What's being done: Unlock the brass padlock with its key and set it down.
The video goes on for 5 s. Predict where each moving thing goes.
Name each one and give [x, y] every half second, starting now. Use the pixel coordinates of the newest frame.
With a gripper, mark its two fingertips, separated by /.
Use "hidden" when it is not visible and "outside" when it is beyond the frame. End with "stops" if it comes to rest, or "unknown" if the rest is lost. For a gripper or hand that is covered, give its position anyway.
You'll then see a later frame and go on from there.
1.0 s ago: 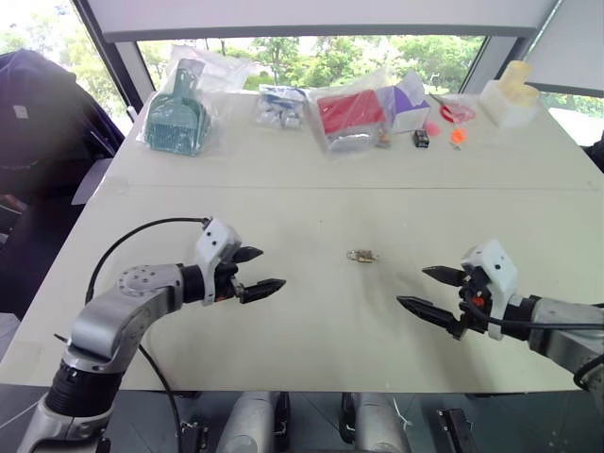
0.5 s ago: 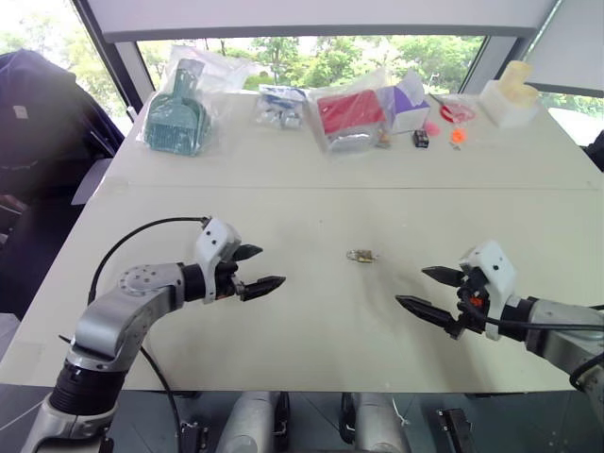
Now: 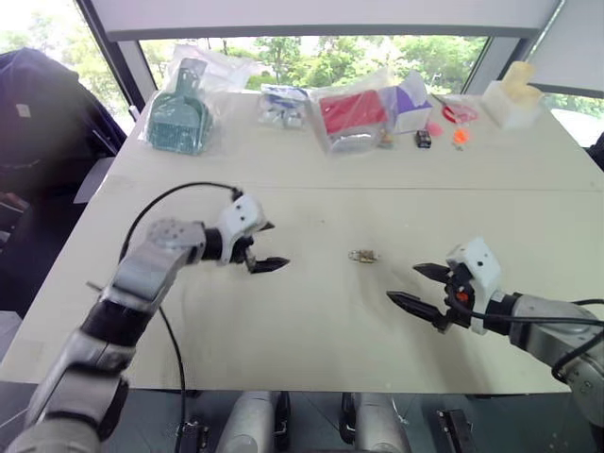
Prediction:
brass padlock: [361, 256] [361, 256] [361, 256] [364, 260] [357, 197] [367, 197] [367, 191] [366, 180] [368, 181] [369, 198] [373, 204]
small metal key: [375, 257] [375, 257] [375, 257] [379, 262] [374, 196] [386, 193] [385, 188] [382, 177] [383, 179] [387, 196] [390, 202]
left gripper: [275, 226]/[290, 260] [356, 229]/[357, 265] [367, 238]/[365, 274] [370, 254]/[371, 268] [364, 191]/[363, 207] [376, 188]/[375, 207] [375, 182]/[375, 200] [372, 170]/[371, 189] [374, 171]/[371, 189] [379, 188]/[376, 207] [379, 189]/[374, 218]
right gripper: [386, 293]/[412, 267] [400, 291]/[433, 273] [404, 285]/[441, 271] [403, 280]/[441, 267] [387, 215]/[414, 217] [373, 193]/[384, 193] [378, 185]/[383, 183] [377, 173]/[380, 170] [383, 179]/[393, 178] [382, 199]/[403, 199] [371, 204]/[388, 200]

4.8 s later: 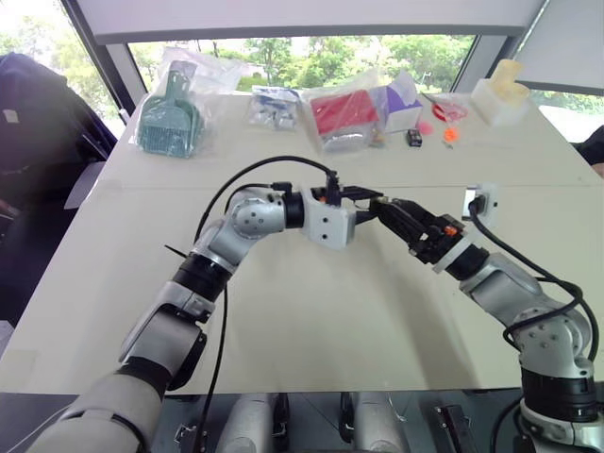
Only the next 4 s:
brass padlock: [373, 205] [372, 203] [372, 201] [371, 199] [368, 198] [364, 198] [359, 224] [361, 253] [365, 266]
small metal key: [391, 202] [390, 203] [390, 202] [389, 200] [386, 199] [382, 203] [377, 228] [375, 260] [375, 277]
left gripper: [383, 194]/[377, 215] [372, 180]/[369, 223] [346, 165]/[356, 212] [348, 161]/[363, 204] [344, 162]/[362, 201] [344, 159]/[358, 199] [322, 190]/[336, 224] [307, 225]/[325, 253] [308, 238]/[329, 266]
right gripper: [371, 202]/[393, 199] [371, 206]/[381, 201] [370, 206]/[377, 201] [368, 203]/[375, 199] [365, 202]/[372, 198] [361, 205]/[368, 201] [357, 230]/[364, 226] [357, 253]/[363, 250] [369, 266]/[377, 263]

